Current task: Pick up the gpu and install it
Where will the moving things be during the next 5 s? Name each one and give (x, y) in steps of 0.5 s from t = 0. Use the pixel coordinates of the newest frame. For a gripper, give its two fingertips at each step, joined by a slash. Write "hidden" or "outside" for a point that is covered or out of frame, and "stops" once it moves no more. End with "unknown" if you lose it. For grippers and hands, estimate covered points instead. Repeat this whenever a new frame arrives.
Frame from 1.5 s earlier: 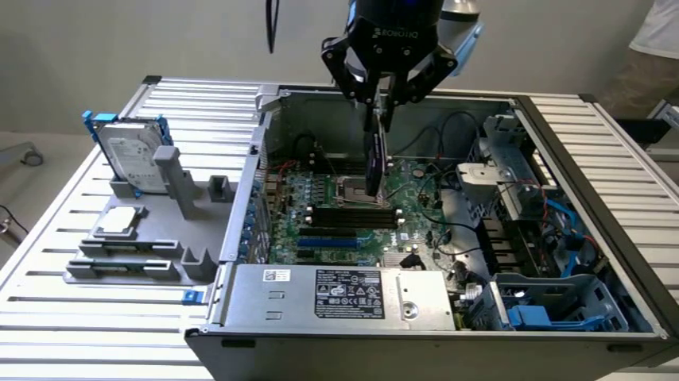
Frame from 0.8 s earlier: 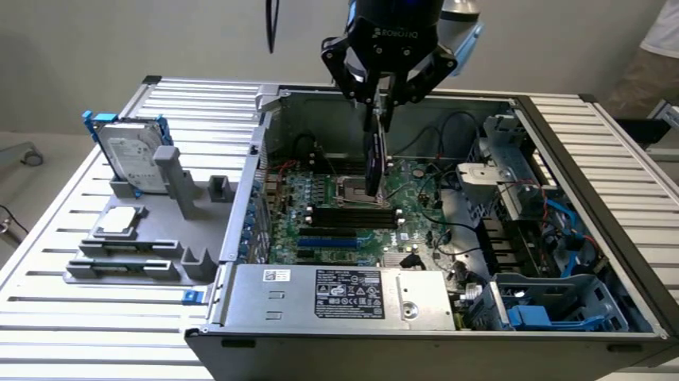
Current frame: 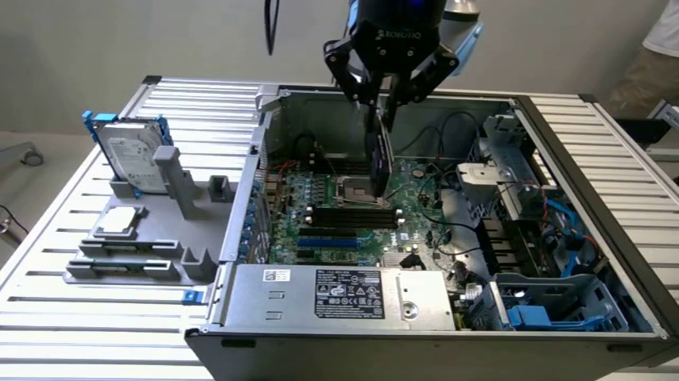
gripper: (382, 126)/(369, 126) (384, 127)/(371, 128) (386, 128)/(373, 130) (386, 129)/(374, 132) (385, 131)/(374, 134) (385, 133)/(374, 137) (383, 136)/(374, 141) (382, 140)/(373, 146) (381, 144)/(373, 150) (379, 147)/(373, 154) (378, 151)/(372, 158)

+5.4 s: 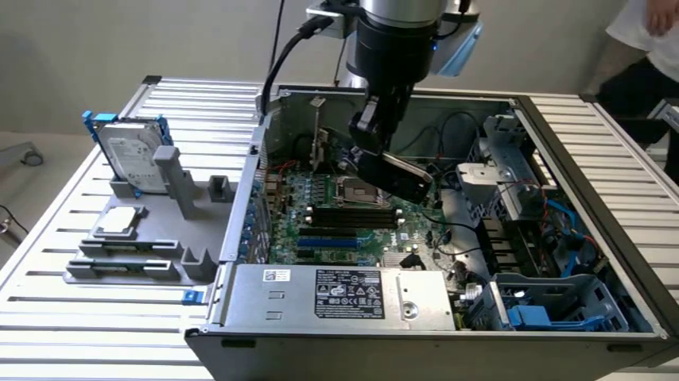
black graphics card: (377, 166) (375, 168) (374, 170) (373, 170) (371, 171) (369, 171) (365, 171) (355, 174) (347, 178) (343, 184) (339, 189)
gripper: (377, 153)/(372, 161) (376, 155)/(372, 163) (375, 156)/(372, 165) (374, 158)/(372, 166) (373, 159)/(372, 168) (371, 159)/(372, 168) (366, 161)/(367, 169) (356, 163)/(357, 171) (349, 168)/(350, 176) (343, 173)/(344, 182) (340, 179)/(340, 188)

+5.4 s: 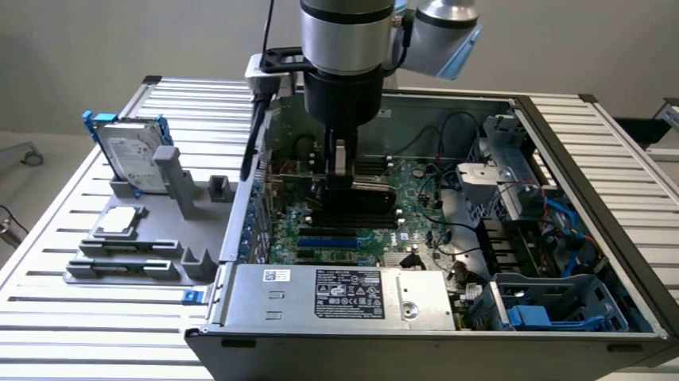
black graphics card: (335, 194) (334, 198) (332, 202) (331, 207) (329, 210) (328, 214) (327, 217) (327, 220) stops
gripper: (338, 183)/(338, 192) (336, 188)/(336, 198) (334, 193)/(334, 202) (333, 196)/(333, 206) (332, 200)/(332, 209) (332, 203)/(332, 213) (331, 206)/(331, 215) (330, 209)/(330, 219) (329, 212)/(329, 221) stops

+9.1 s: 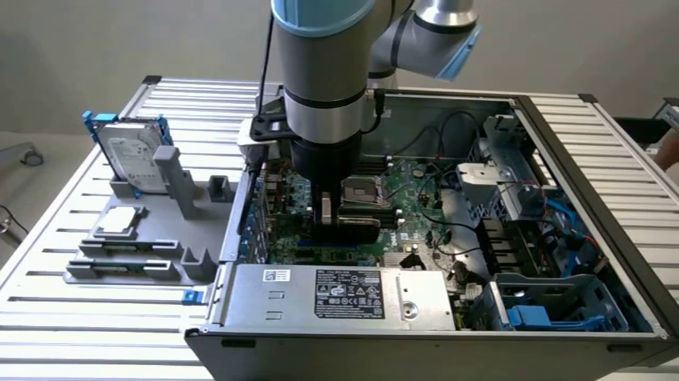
gripper: (327, 218)/(327, 228) (327, 219)/(327, 228) (327, 220)/(327, 229) (326, 219)/(327, 229) (326, 217)/(327, 228) (326, 209)/(327, 234) (325, 203)/(327, 231) (325, 193)/(327, 222) (325, 184)/(327, 213) (326, 190)/(327, 207) (326, 196)/(326, 201)

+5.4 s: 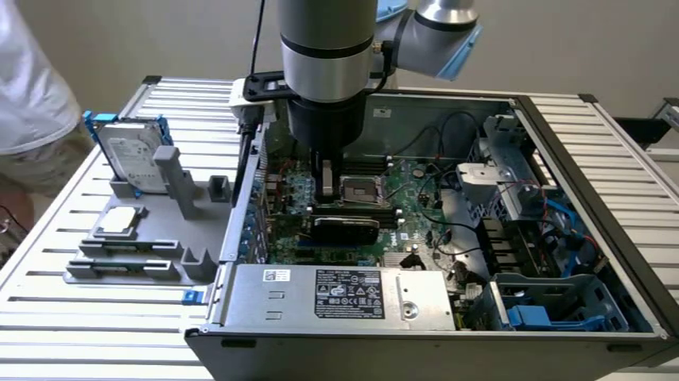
gripper: (326, 198)/(326, 199) (326, 198)/(326, 199) (326, 199)/(326, 199) (326, 198)/(326, 199) (323, 201)/(323, 201) (322, 204)/(322, 204) (322, 208)/(322, 208) (325, 212)/(325, 212) (330, 212)/(330, 213) stops

